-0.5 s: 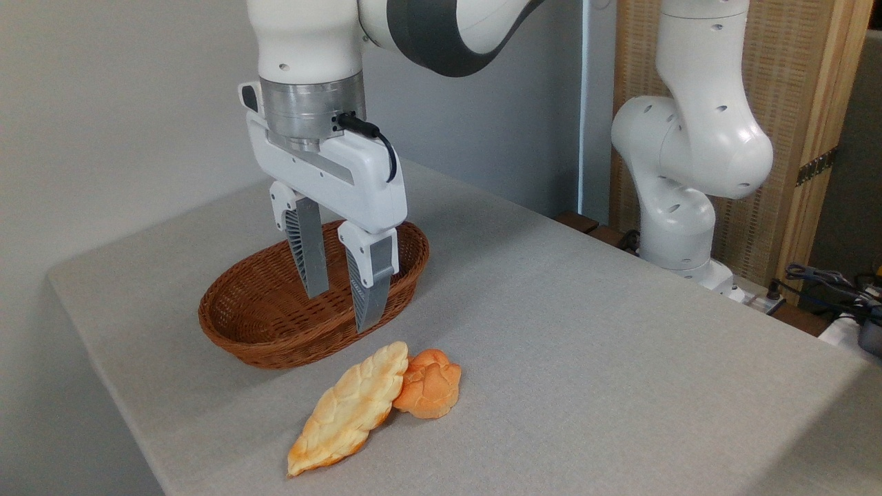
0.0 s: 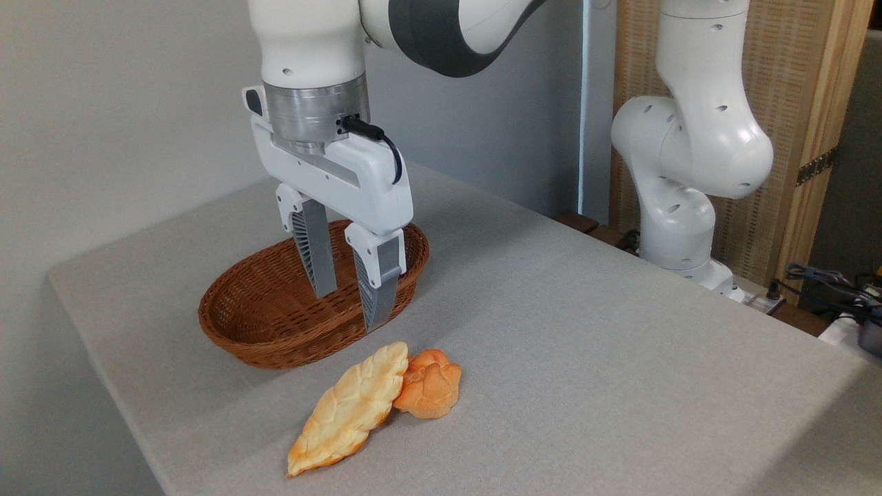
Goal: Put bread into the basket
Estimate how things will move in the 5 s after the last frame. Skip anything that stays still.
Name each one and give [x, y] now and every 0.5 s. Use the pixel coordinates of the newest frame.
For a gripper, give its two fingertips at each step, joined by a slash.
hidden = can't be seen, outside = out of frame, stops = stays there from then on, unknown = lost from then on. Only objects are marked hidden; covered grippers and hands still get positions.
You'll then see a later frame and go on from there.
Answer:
long pale leaf-shaped bread: [350, 409] [350, 409] [350, 409] [350, 409] [350, 409] [350, 409] [350, 409] [349, 408] [339, 395] [311, 332] [318, 261]
white gripper with gray fingers: [327, 292]/[376, 327] [327, 292]/[376, 327] [327, 292]/[376, 327] [328, 292]/[378, 327] [338, 290]/[386, 323] [345, 323]/[391, 357] [355, 365]/[398, 399] [355, 381]/[392, 412] [345, 368]/[373, 394] [320, 304]/[343, 325] [322, 238]/[344, 257]

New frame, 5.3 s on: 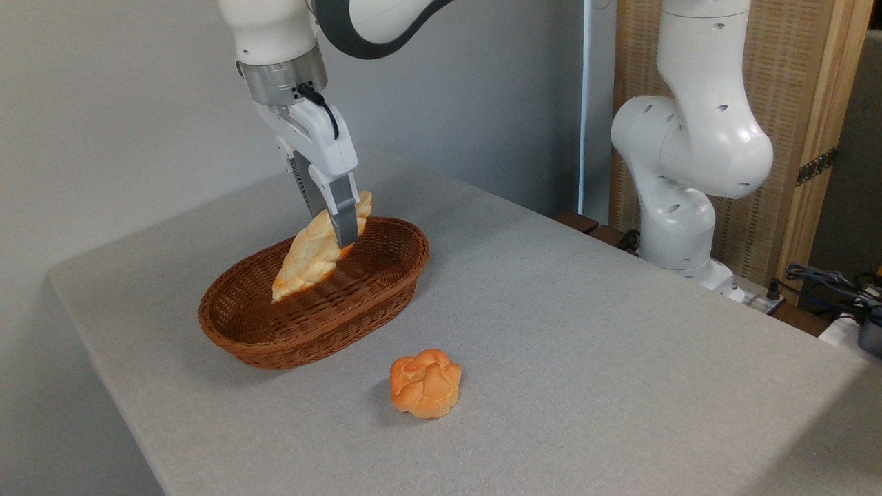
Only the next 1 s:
long pale leaf-shaped bread: [321, 247] [335, 265] [350, 283]
white gripper with gray fingers: [324, 226]/[347, 245] [322, 233]/[352, 257] [319, 241]/[358, 269]

